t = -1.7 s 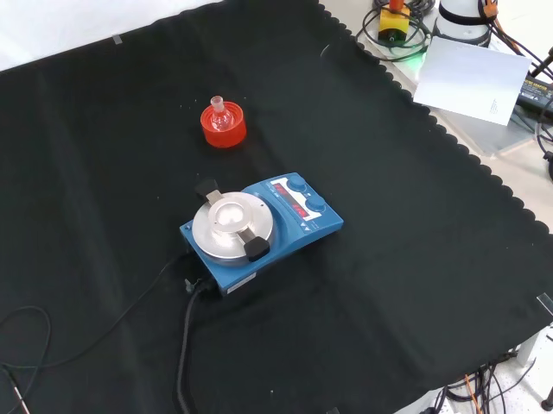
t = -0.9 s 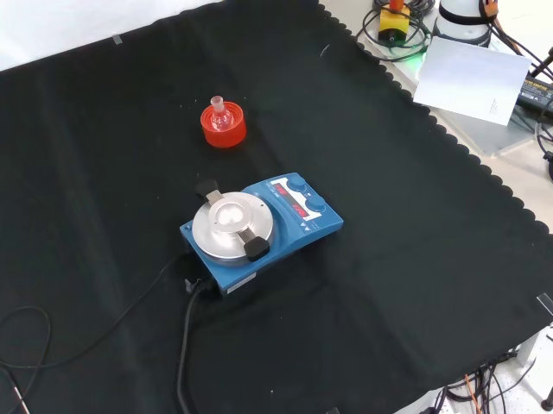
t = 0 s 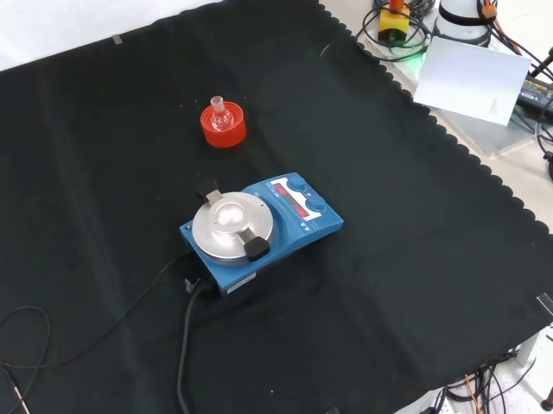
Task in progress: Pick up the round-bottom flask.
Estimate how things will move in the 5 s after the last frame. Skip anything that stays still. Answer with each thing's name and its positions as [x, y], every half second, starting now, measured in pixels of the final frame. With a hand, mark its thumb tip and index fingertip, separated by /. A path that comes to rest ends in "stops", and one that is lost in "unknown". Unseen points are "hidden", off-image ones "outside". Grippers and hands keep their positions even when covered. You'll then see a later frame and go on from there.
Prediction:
white five-fingered robot hand: outside outside [237, 8]/[197, 2] [232, 25]/[196, 20] [233, 47]/[197, 41] [235, 69]/[199, 60] [232, 88]/[198, 78] [230, 95]/[197, 85] stops

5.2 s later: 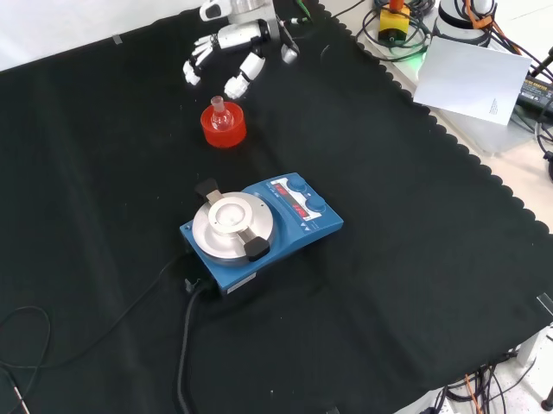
white five-fingered robot hand: [230, 93]/[195, 82] [231, 96]/[196, 84] [232, 98]/[196, 87] [233, 102]/[197, 91] [235, 105]/[198, 94] [236, 109]/[199, 98] [232, 110]/[205, 102] [231, 109]/[207, 100] [230, 107]/[206, 98] [231, 110]/[206, 101] [229, 112]/[206, 103]

